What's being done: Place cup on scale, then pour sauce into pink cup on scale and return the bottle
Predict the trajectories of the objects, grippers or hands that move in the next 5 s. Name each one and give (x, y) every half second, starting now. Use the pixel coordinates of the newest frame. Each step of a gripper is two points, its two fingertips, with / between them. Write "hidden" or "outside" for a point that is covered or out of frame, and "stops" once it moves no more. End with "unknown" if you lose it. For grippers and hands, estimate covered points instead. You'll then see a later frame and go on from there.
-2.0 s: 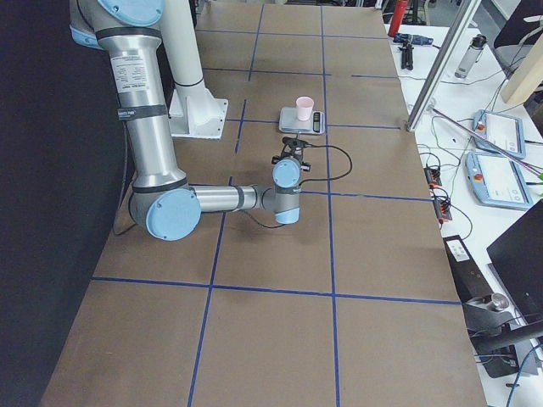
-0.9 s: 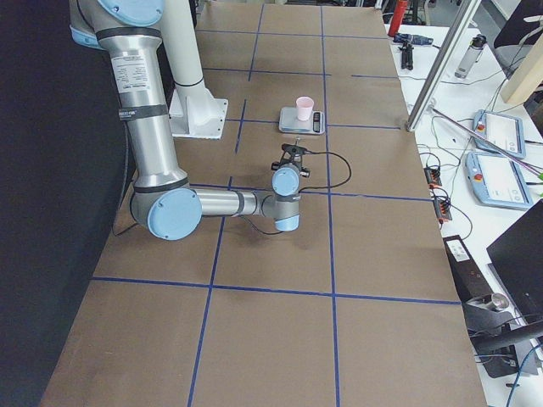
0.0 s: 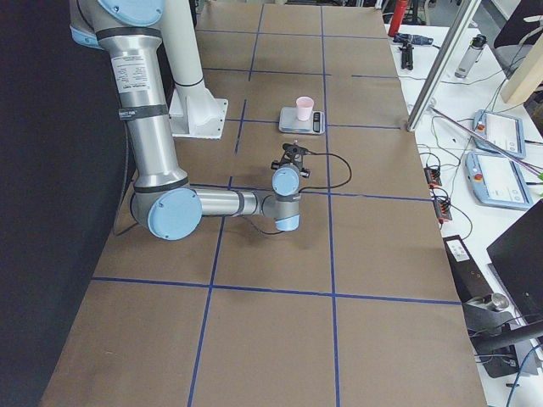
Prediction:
robot's right gripper: (283, 164)/(301, 168) (281, 163)/(302, 169) (278, 165)/(299, 172) (275, 174)/(296, 182) (282, 183)/(303, 193) (306, 191)/(323, 209) (330, 218)/(339, 242) (336, 240)/(340, 267) (338, 259)/(340, 288) (328, 271)/(332, 301) (305, 266)/(307, 297)

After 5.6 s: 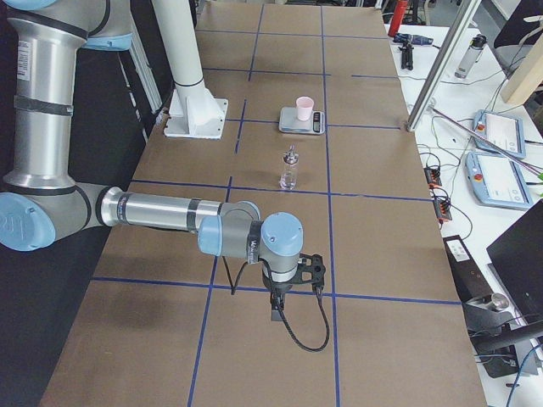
robot's left gripper: outside outside outside outside outside stops
robot's right gripper: (278, 283)/(277, 314) (278, 280)/(278, 312) (280, 279)/(280, 310) (282, 276)/(283, 307) (281, 272)/(282, 303) (281, 272)/(282, 303) (280, 273)/(282, 305) stops

